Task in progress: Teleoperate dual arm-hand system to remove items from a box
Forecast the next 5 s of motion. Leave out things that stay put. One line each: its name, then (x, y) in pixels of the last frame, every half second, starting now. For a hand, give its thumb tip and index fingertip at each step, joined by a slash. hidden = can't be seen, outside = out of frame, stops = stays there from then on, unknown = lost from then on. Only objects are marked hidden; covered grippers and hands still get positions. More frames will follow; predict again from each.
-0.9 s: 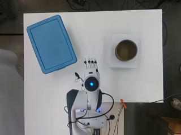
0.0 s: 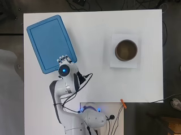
blue plastic lid: (52, 44) (52, 44) (52, 44) (44, 43) (37, 52) (27, 51) (23, 51) hidden hidden hidden hidden
clear plastic box: hidden hidden hidden (51, 45) (48, 48) (47, 50) (47, 52) stops
red snack packet: hidden hidden hidden hidden (54, 56) (53, 56) (53, 57) hidden hidden hidden (58, 59)
five-fingered robot hand: (59, 73)/(58, 60) (58, 70)/(55, 62) (61, 66)/(60, 57) (55, 61)/(50, 58) (46, 69)/(40, 68) (26, 64)/(17, 62) (23, 59)/(16, 57) (31, 57)/(26, 55) (45, 59)/(42, 54) (49, 59)/(46, 52) (49, 60)/(43, 49)

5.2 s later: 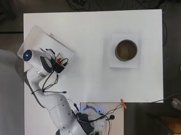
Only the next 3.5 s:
red snack packet: (58, 59) hidden hidden hidden (70, 52) (107, 53) hidden hidden
five-fingered robot hand: (49, 60)/(40, 48) (51, 59)/(51, 49) (55, 60)/(56, 53) (60, 58)/(61, 52) (72, 55)/(72, 50) (108, 55)/(108, 51) (124, 51)/(125, 45) (125, 48)/(128, 39)

